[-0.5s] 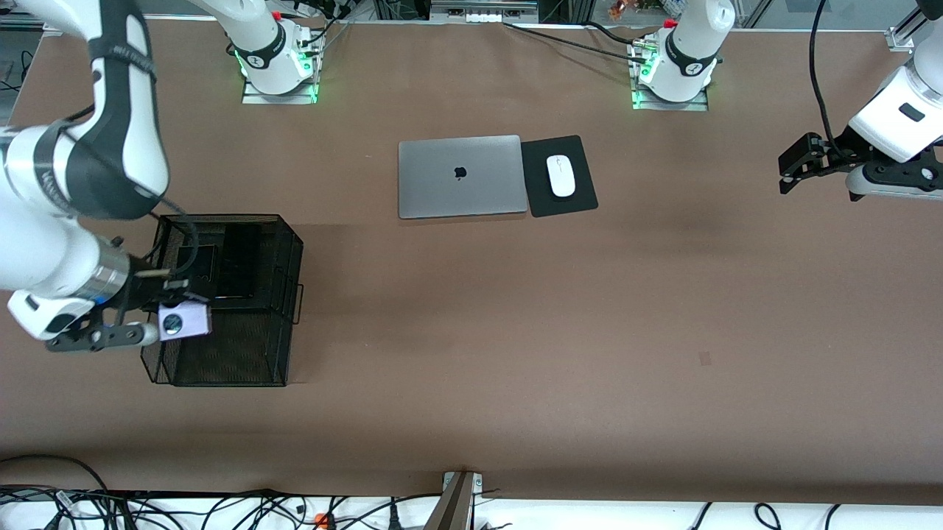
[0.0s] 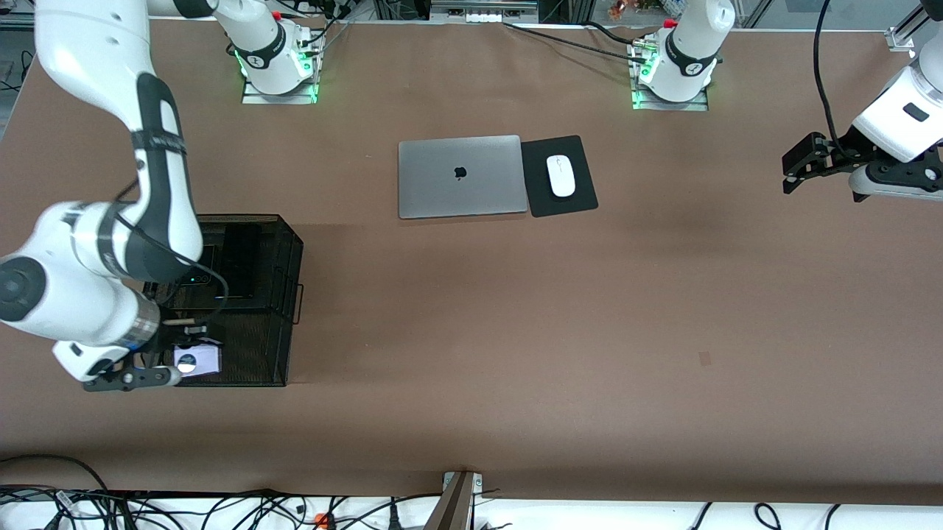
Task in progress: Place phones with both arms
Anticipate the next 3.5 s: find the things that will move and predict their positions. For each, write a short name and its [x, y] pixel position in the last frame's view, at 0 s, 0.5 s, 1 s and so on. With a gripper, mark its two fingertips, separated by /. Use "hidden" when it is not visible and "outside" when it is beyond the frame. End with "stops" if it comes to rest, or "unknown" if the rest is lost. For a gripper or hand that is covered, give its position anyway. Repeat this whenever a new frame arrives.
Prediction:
lavender folded phone: [197, 359] [208, 361] [219, 362] stops
robot's right gripper: [176, 345]/[217, 342] [195, 352]/[233, 351] [195, 351]/[237, 350] [157, 322]/[205, 322] [106, 252]/[159, 252] [59, 196]/[117, 198] [62, 176]/[120, 177] [59, 175]/[117, 177]

